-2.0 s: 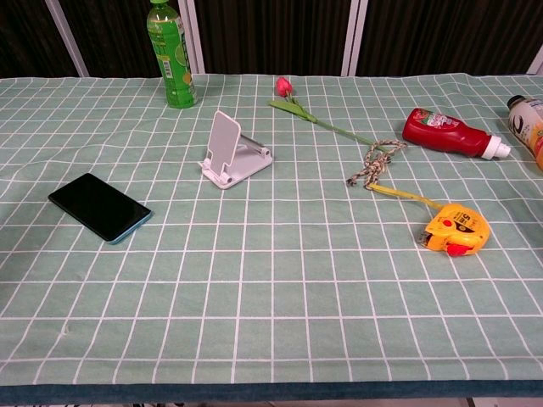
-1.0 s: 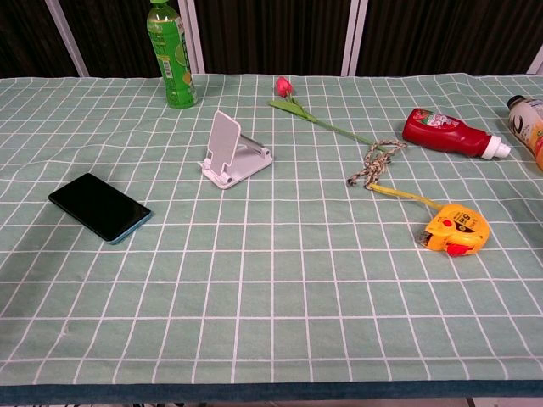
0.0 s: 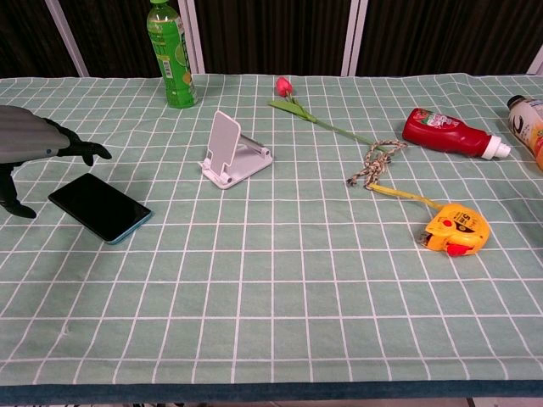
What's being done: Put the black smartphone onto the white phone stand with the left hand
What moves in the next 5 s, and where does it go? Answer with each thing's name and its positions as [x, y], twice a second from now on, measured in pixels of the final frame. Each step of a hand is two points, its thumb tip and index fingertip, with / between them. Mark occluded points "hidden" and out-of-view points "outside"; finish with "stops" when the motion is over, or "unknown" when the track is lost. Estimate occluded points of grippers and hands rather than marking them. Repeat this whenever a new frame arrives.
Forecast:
black smartphone: [100, 208] [100, 208] [100, 208] [100, 208] [98, 209] [96, 206] [96, 197] [122, 159] [162, 114] [190, 103] [207, 103]
left robot hand: [34, 215]/[110, 157] [57, 220]/[122, 172] [69, 224]/[124, 183] [76, 227]/[125, 191] [77, 228]/[122, 195] [76, 224]/[120, 192] [75, 217]/[118, 182] [106, 181]/[137, 140] [160, 140]/[166, 97] [199, 121]/[185, 87] [220, 115]/[197, 91]

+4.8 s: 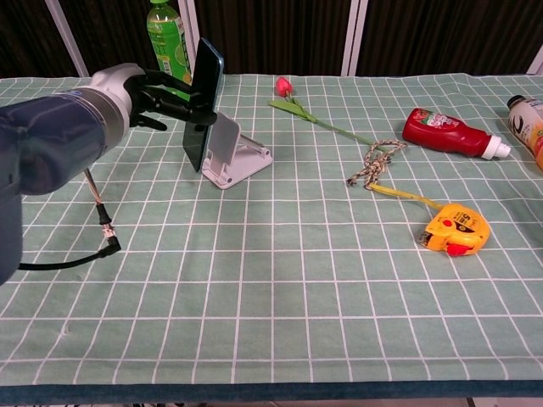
black smartphone: [204, 104] [211, 102] [210, 109] [211, 112] [213, 114] [215, 119] [215, 120] [215, 122] [216, 122] [216, 121] [221, 120]
left robot hand: [216, 118]/[194, 91] [226, 111]/[201, 91] [225, 116]/[199, 97] [227, 121]/[200, 101] [228, 124]/[203, 103] [230, 128]/[204, 108] [228, 131]/[204, 109] [229, 133]/[205, 110] [231, 133]/[207, 110] [229, 132]/[206, 109] [222, 132]/[202, 107]

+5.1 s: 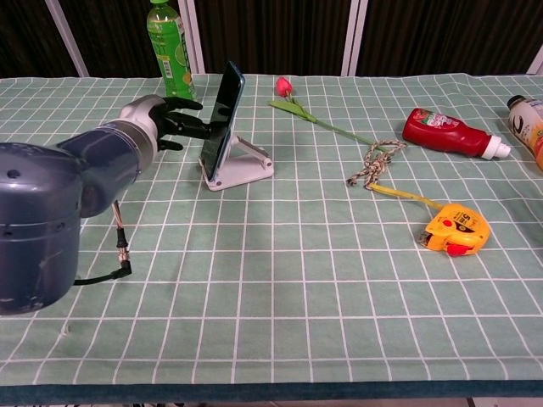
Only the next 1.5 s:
left robot hand: [221, 132]/[202, 107] [225, 132]/[203, 101] [169, 119]/[144, 73] [129, 110]/[102, 53]

